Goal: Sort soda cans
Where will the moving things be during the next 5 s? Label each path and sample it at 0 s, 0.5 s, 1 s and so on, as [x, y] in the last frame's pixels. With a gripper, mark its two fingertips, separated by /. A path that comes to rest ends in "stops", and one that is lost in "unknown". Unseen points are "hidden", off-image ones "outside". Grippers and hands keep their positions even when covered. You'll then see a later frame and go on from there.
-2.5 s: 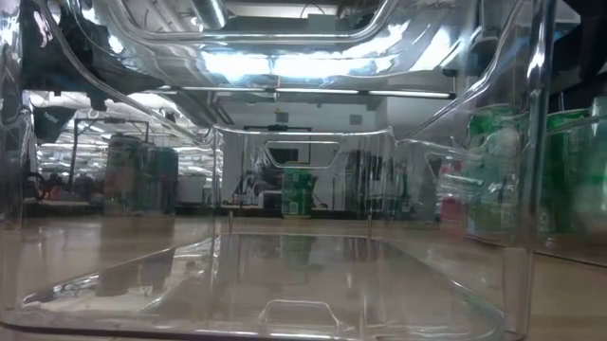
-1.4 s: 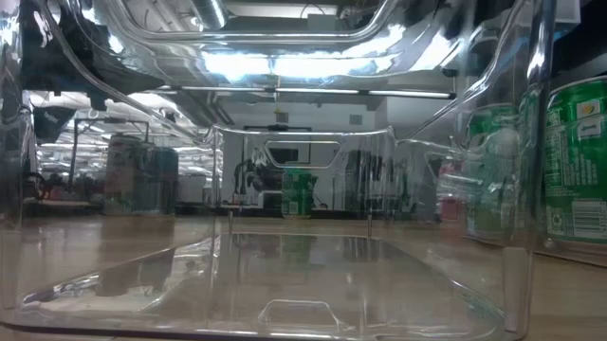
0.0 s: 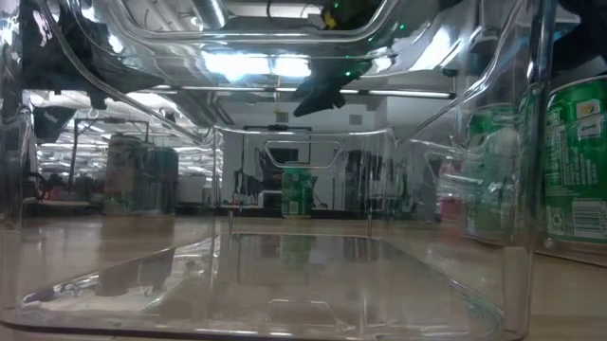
clear plastic bin with cutout handles: [275, 168] [266, 168] [256, 168] [250, 169] [250, 169] [250, 169] [250, 169] [250, 169] [255, 168] [266, 168] [277, 168]
robot's right gripper: [289, 111]/[288, 95] [290, 140]/[291, 129] [291, 153]/[292, 145] [293, 155]/[293, 146] [303, 105]/[288, 97] [299, 65]/[267, 60] [297, 82]/[272, 84] [298, 142]/[278, 136] [275, 161]/[267, 155] [234, 157]/[233, 154] [201, 158]/[201, 156]

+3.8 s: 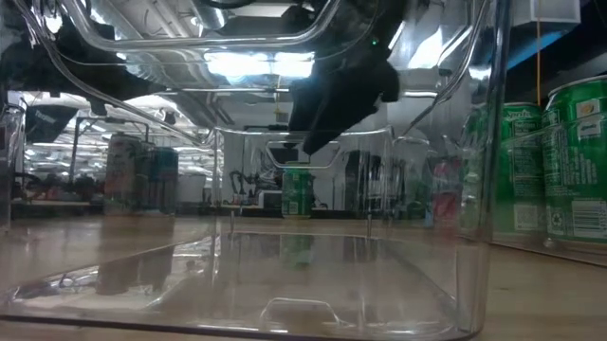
clear plastic bin with cutout handles: [250, 169] [262, 168] [273, 168] [282, 168] stops
robot's right gripper: [284, 150]/[271, 143] [250, 158]/[247, 155] [212, 159]/[212, 157] [197, 151]/[197, 146] [234, 113]/[225, 99] [288, 100]/[280, 85] [299, 108]/[291, 91] [301, 106]/[291, 87] [303, 133]/[292, 117] [308, 156]/[297, 144] [300, 170]/[289, 158]

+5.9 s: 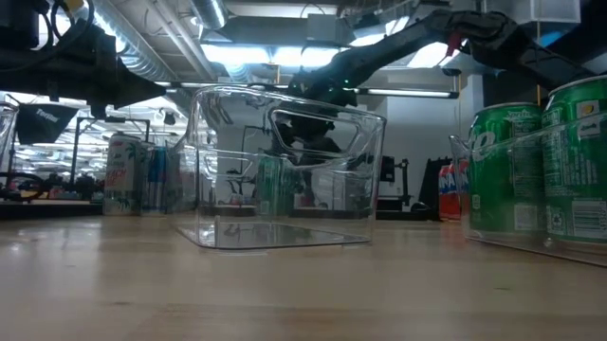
green Sprite can: [273, 188] [261, 187] [261, 187] [264, 187] [267, 187] [270, 187] [275, 177] [286, 135] [310, 95] [355, 43] [409, 3]
robot's right gripper: [282, 172]/[264, 160] [265, 155]/[251, 144] [260, 171]/[247, 159] [265, 178]/[251, 164] [265, 177]/[252, 164] [268, 169]/[252, 159] [271, 156]/[254, 148] [283, 123]/[263, 116] [304, 68]/[278, 65] [347, 2]/[312, 3] outside

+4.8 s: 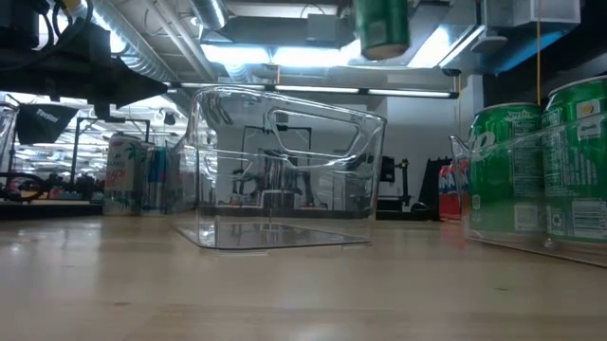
green Sprite can: [382, 12] [468, 3] hidden hidden hidden hidden hidden hidden hidden hidden hidden
robot's left gripper: [164, 89]/[164, 89] [164, 85]/[164, 85] [164, 83]/[164, 83] [164, 82]/[164, 82] [164, 82]/[164, 82] stops
robot's right gripper: outside outside outside outside outside outside outside [550, 14]/[500, 16] [456, 91]/[429, 76] [461, 125]/[439, 117] [461, 142]/[442, 137]

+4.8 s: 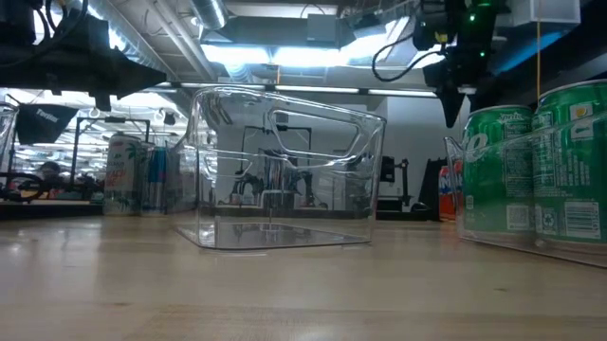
orange Fanta can: [465, 190] [465, 190] [465, 190] [465, 190] [465, 190] [465, 190] [465, 190] [465, 190] [465, 190] [458, 182] [392, 124]
robot's right gripper: [458, 134]/[439, 127] [459, 152]/[441, 149] [458, 166]/[439, 164] [460, 175]/[441, 173] [462, 178]/[443, 177] [466, 178]/[445, 178] [479, 176]/[455, 177] [490, 192]/[461, 193] [485, 199]/[460, 198] [468, 186]/[445, 186] [389, 132]/[367, 126]

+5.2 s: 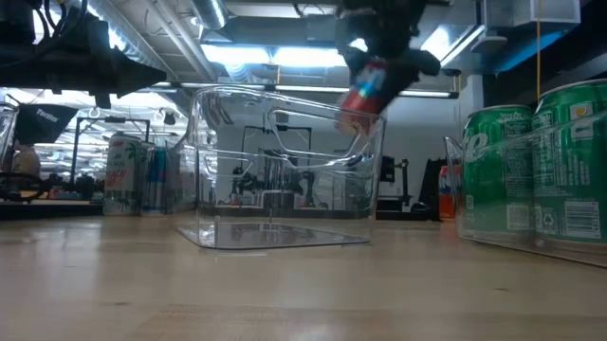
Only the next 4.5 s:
clear plastic bin with cutout handles: [282, 168] [282, 168] [282, 168] [282, 168] [295, 170] [317, 173] stops
orange Fanta can: [364, 99] [311, 64] [267, 92] [271, 133] [274, 154] [277, 170] [273, 170] [264, 173] [253, 176] [250, 177]
robot's right gripper: [359, 108]/[338, 99] [305, 80]/[284, 66] [265, 108]/[241, 90] [272, 146]/[245, 128] [279, 172]/[250, 154] [279, 182]/[249, 163] [274, 182]/[245, 161] [270, 186]/[237, 159] [265, 149]/[234, 125] [326, 101]/[291, 90]

